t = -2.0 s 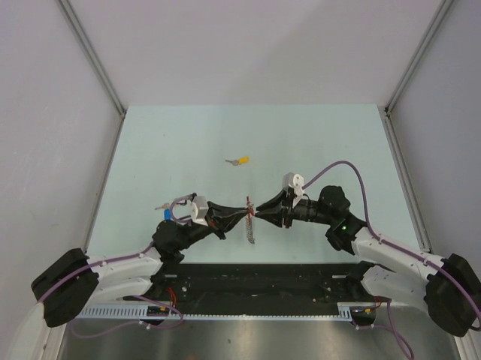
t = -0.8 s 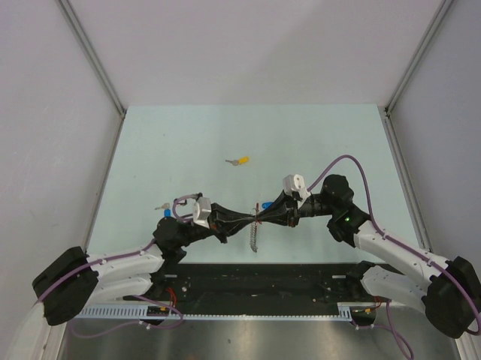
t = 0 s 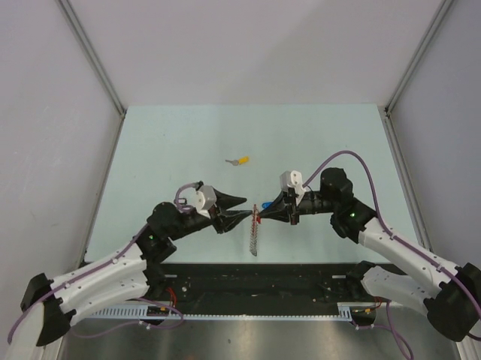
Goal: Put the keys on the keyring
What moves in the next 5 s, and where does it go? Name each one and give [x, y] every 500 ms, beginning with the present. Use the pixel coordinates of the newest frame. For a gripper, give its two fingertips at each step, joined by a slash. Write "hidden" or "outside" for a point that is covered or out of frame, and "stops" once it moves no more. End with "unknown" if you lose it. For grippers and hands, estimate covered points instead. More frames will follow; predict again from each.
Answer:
metal keyring with coiled chain: [254, 234] [254, 233] [252, 232] [255, 233] [257, 233] [254, 233] [255, 235] [258, 235] [256, 232] [256, 225] [244, 219]
key with red tag: [257, 215] [257, 216] [257, 216] [257, 221] [254, 217] [256, 217] [256, 219] [255, 220] [251, 220] [249, 214] [234, 214]
robot's left gripper: [247, 200]/[252, 211] [242, 205]/[246, 217] [250, 216]/[251, 224] [251, 213]/[253, 221] [253, 216]/[254, 220] [253, 217]/[253, 220] [254, 219]/[254, 220] [253, 219]/[253, 219] [251, 218]/[251, 218] [248, 210]/[248, 210] [229, 203]/[229, 203]
robot's right gripper: [259, 214]/[259, 214] [258, 214]/[258, 214] [258, 216]/[258, 216] [258, 217]/[258, 217] [258, 217]/[258, 217] [258, 218]/[258, 218] [257, 219]/[257, 219] [257, 218]/[257, 218] [260, 213]/[262, 203] [263, 199]/[271, 187] [273, 202]/[283, 196]

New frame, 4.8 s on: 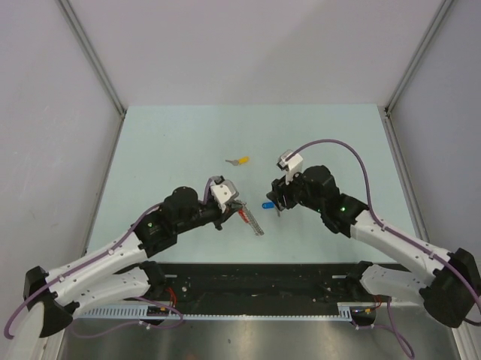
metal keyring with coiled chain: [253, 220] [235, 218] [226, 218] stops
key with red tag: [243, 214] [224, 214] [216, 215] stops
key with blue tag: [271, 206] [271, 206] [271, 206] [271, 206] [270, 205] [269, 204] [269, 204] [269, 204] [273, 205] [293, 200] [285, 211]
robot's left gripper: [242, 205]/[242, 205] [220, 202]/[220, 202] [216, 204]/[216, 204] stops
robot's right gripper: [267, 195]/[277, 186] [274, 196]/[281, 193] [277, 201]/[282, 199] [274, 201]/[277, 201] [273, 198]/[276, 198] [272, 196]/[276, 195] [271, 194]/[274, 193] [269, 197]/[271, 197] [276, 197]/[276, 197] [304, 191]/[304, 191] [287, 211]/[287, 211]

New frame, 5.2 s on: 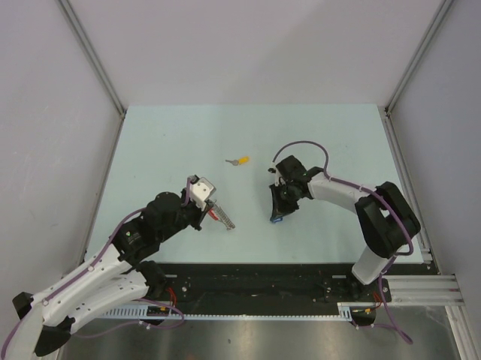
key with blue tag: [277, 218] [262, 212] [262, 212] [262, 212] [262, 212] [260, 220] stops
robot's right gripper: [274, 218]/[274, 218] [256, 207]/[262, 207] [260, 202]/[267, 201] [258, 207]/[264, 205] [256, 207]/[262, 205] [257, 220]/[262, 217] [262, 213]/[269, 210] [258, 214]/[262, 212] [255, 213]/[259, 212] [256, 214]/[258, 213] [255, 216]/[257, 215]

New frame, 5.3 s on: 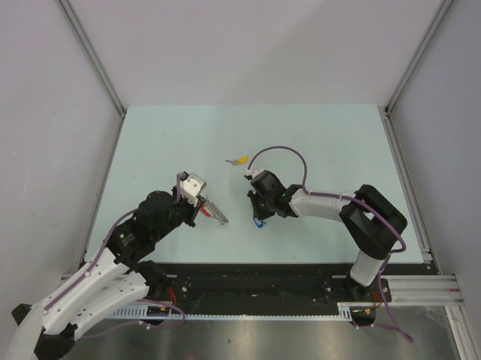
metal keyring with coiled chain: [216, 211] [222, 213] [232, 214] [242, 216] [250, 211] [253, 213] [253, 218] stops
key with red tag: [205, 210] [212, 209] [224, 208] [235, 206] [246, 198] [249, 199] stops
key with blue tag: [259, 220] [259, 215] [260, 206] [260, 197] [264, 197] [264, 203] [261, 207] stops
robot's left gripper: [204, 199]/[204, 199] [204, 199]/[204, 199] [214, 204]/[214, 204] [231, 206]/[231, 206] [243, 195]/[243, 195] [248, 196]/[248, 196] [248, 201]/[248, 201] stops
robot's right gripper: [255, 215]/[256, 215] [256, 213]/[256, 213] [255, 200]/[255, 200] [259, 191]/[259, 191] [266, 191]/[266, 191] [262, 195]/[262, 195] [261, 204]/[261, 204] stops

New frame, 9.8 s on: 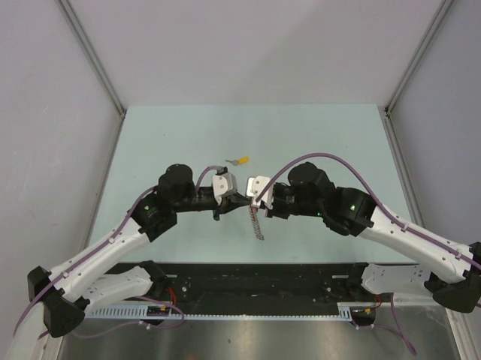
key with red tag: [254, 206] [254, 203] [255, 198] [254, 197] [255, 197] [255, 196] [255, 195] [255, 196] [254, 196] [259, 204] [263, 217]
key with blue tag: [256, 209] [258, 207] [259, 204] [259, 203] [259, 203] [259, 202] [259, 201] [259, 202] [259, 201] [260, 208] [264, 216]
robot's left gripper: [250, 201]/[250, 201] [252, 200]/[252, 200] [254, 197]/[254, 197] [253, 195]/[253, 195] [254, 196]/[254, 196] [254, 194]/[254, 194] [255, 194]/[255, 194] [255, 194]/[255, 194] [256, 194]/[256, 194] [249, 187]/[253, 198] [256, 206]/[256, 214]
robot's right gripper: [256, 202]/[256, 202] [258, 204]/[258, 204] [259, 205]/[260, 202] [263, 204]/[266, 196] [261, 197]/[264, 189] [259, 198]/[262, 192] [259, 197]/[261, 193] [259, 196]/[260, 193] [260, 195]/[260, 195] [262, 200]/[262, 200] [262, 207]/[262, 207]

